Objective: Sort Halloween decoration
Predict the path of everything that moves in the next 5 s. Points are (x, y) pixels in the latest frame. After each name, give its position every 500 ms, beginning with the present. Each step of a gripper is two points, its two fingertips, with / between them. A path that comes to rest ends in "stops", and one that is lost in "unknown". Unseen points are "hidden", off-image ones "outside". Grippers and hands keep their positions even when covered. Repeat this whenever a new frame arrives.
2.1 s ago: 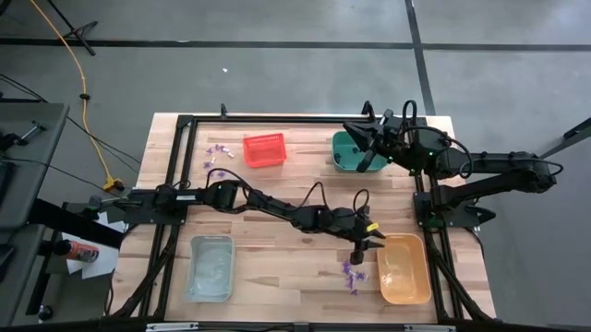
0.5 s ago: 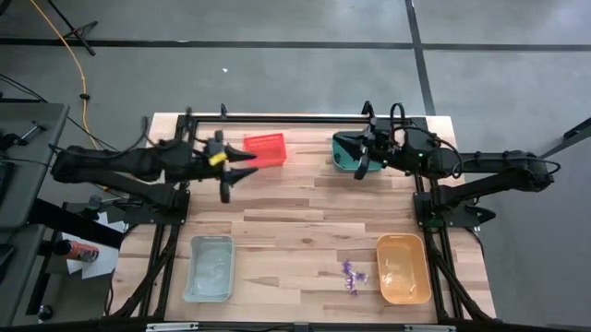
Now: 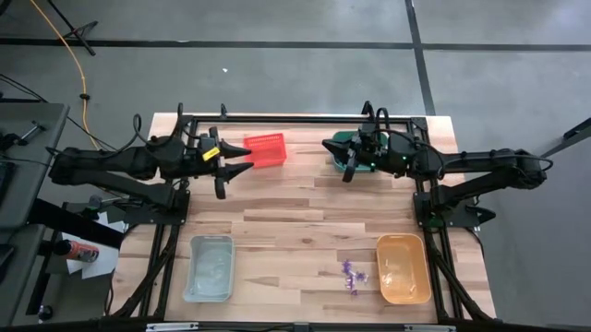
robot's right gripper: (323, 142)/(323, 142) (321, 149)/(322, 146) (313, 152)/(315, 147) (342, 246)/(343, 242) (352, 284)/(355, 280) (349, 280)/(352, 277) (347, 274)/(350, 271) stops

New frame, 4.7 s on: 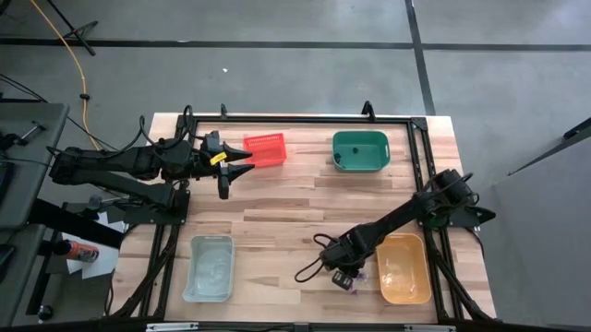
small white skull decoration: hidden hidden hidden hidden hidden (278, 159) (278, 155) (279, 148) (284, 162) (291, 180) (298, 199)
robot's right gripper: (350, 273)/(352, 269) (351, 272)/(353, 268) (353, 269)/(354, 269) (357, 262)/(357, 262) (343, 232)/(343, 232) (285, 179)/(285, 179) (278, 156)/(278, 156) (279, 147)/(279, 147) (278, 152)/(278, 152) (277, 163)/(277, 163) (277, 177)/(277, 177)

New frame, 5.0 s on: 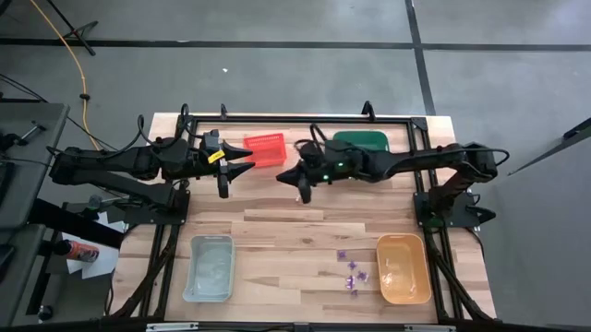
small white skull decoration: (298, 199) hidden hidden hidden hidden hidden hidden hidden hidden (301, 178) (296, 172)
robot's left gripper: (253, 153)/(255, 163) (253, 154)/(255, 163) (254, 161)/(255, 171) (253, 169)/(253, 180) (252, 170)/(252, 181) (252, 170)/(252, 181) (252, 169)/(252, 180) (252, 166)/(253, 177) (254, 166)/(256, 176) (276, 169)/(278, 179) (279, 169)/(280, 180)
robot's right gripper: (277, 177)/(277, 177) (293, 181)/(302, 176) (294, 194)/(304, 192) (292, 197)/(303, 197) (294, 198)/(303, 199) (301, 198)/(302, 198) (301, 198)/(302, 198) (322, 196)/(322, 196) (332, 198)/(332, 198) (299, 176)/(299, 176) (296, 172)/(296, 172)

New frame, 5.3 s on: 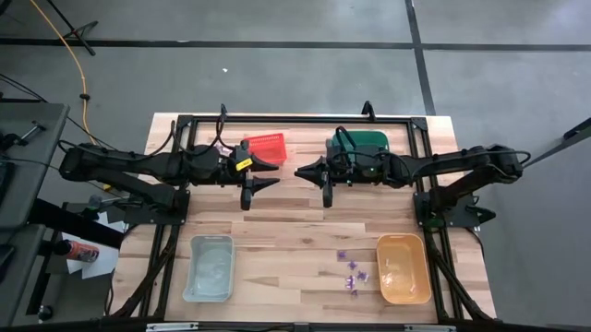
small white skull decoration: (296, 172) hidden hidden hidden hidden (387, 261) stops
robot's left gripper: (279, 169)/(280, 180) (265, 156)/(267, 166) (264, 154)/(267, 164) (264, 153)/(267, 164) (263, 152)/(266, 162) (263, 163)/(264, 173) (259, 156)/(260, 166) (259, 154)/(260, 164) (260, 153)/(260, 154) (260, 149)/(260, 149) (260, 149)/(260, 149)
robot's right gripper: (296, 173)/(296, 173) (340, 251)/(340, 251) (395, 279)/(395, 278) (397, 259)/(399, 258) (397, 264)/(402, 257) (325, 224)/(326, 216) (301, 157)/(301, 157) (301, 154)/(301, 154) (300, 160)/(300, 160) stops

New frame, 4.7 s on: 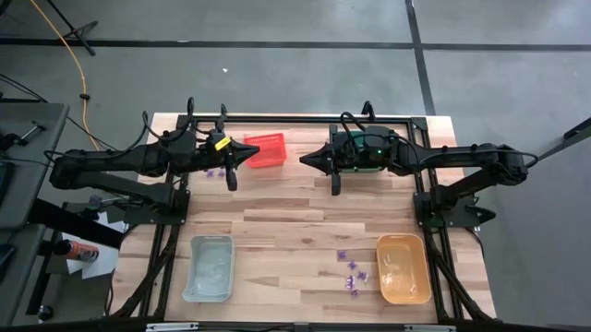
robot's left gripper: (260, 149)/(260, 149) (260, 149)/(260, 149) (237, 130)/(238, 130) (211, 143)/(219, 145) (207, 158)/(216, 160) (211, 161)/(219, 163) (215, 154)/(223, 155) (215, 157)/(223, 155) (215, 156)/(223, 152) (214, 159)/(215, 158) (214, 159)/(214, 159)
robot's right gripper: (300, 160)/(300, 160) (300, 159)/(300, 159) (298, 161)/(298, 161) (292, 168)/(292, 168) (292, 170)/(292, 170) (292, 173)/(292, 173) (292, 173)/(292, 173) (292, 173)/(292, 173) (293, 175)/(293, 175) (294, 177)/(294, 177) (294, 180)/(294, 180)

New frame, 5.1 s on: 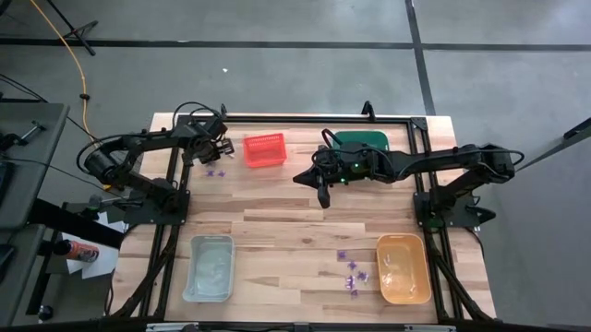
small white skull decoration: hidden hidden (249, 142) (263, 160) (285, 181) (329, 218) (368, 244) (384, 257) (387, 263) stops
robot's left gripper: (214, 160)/(214, 160) (222, 137)/(222, 137) (251, 145)/(251, 145) (264, 163)/(264, 163) (280, 176)/(280, 176) (329, 223)/(329, 223) (374, 248)/(374, 248) (383, 252)/(382, 253) (378, 235)/(377, 246) (338, 210)/(336, 219) (310, 215)/(309, 222)
robot's right gripper: (294, 180)/(294, 180) (293, 178)/(293, 178) (290, 153)/(290, 153) (289, 164)/(289, 164) (299, 142)/(299, 142) (317, 115)/(317, 115) (323, 103)/(323, 103) (318, 106)/(318, 106) (317, 106)/(317, 106) (321, 107)/(321, 107) (342, 126)/(342, 126)

